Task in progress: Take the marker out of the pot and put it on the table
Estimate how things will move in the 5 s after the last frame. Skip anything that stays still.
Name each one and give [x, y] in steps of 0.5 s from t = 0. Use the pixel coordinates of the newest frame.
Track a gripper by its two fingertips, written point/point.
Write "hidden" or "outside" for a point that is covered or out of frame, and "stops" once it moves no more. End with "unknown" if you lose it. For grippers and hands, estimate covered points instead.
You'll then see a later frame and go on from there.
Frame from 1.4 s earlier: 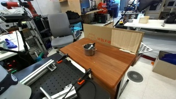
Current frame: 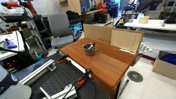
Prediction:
gripper: outside outside outside outside outside outside outside outside [97, 18]/[86, 14] [95, 29]/[86, 25] [94, 37]/[86, 32]

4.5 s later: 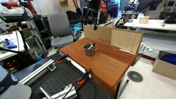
black and white marker: [90, 47] [90, 47] [90, 47] [90, 47] [90, 47] [90, 47] [90, 42] [90, 37] [82, 38] [77, 41] [78, 45]
gripper: [95, 30]/[86, 25] [93, 37]/[86, 32] [93, 42]/[86, 38] [94, 45]/[87, 41] [94, 46]/[90, 43] [93, 45]/[91, 44] [94, 43]/[92, 43] [94, 35]/[92, 34] [86, 30]/[84, 30] [80, 38]/[79, 38] [81, 41]/[80, 41]

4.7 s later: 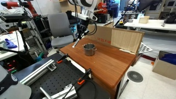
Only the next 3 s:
black and white marker: [76, 42] [78, 46] [80, 48] stops
gripper: [80, 39]/[79, 38] [82, 43]/[80, 42] [83, 44]/[82, 43] [86, 44]/[81, 42] [88, 41]/[81, 38] [87, 31]/[79, 29] [85, 30]/[77, 28]

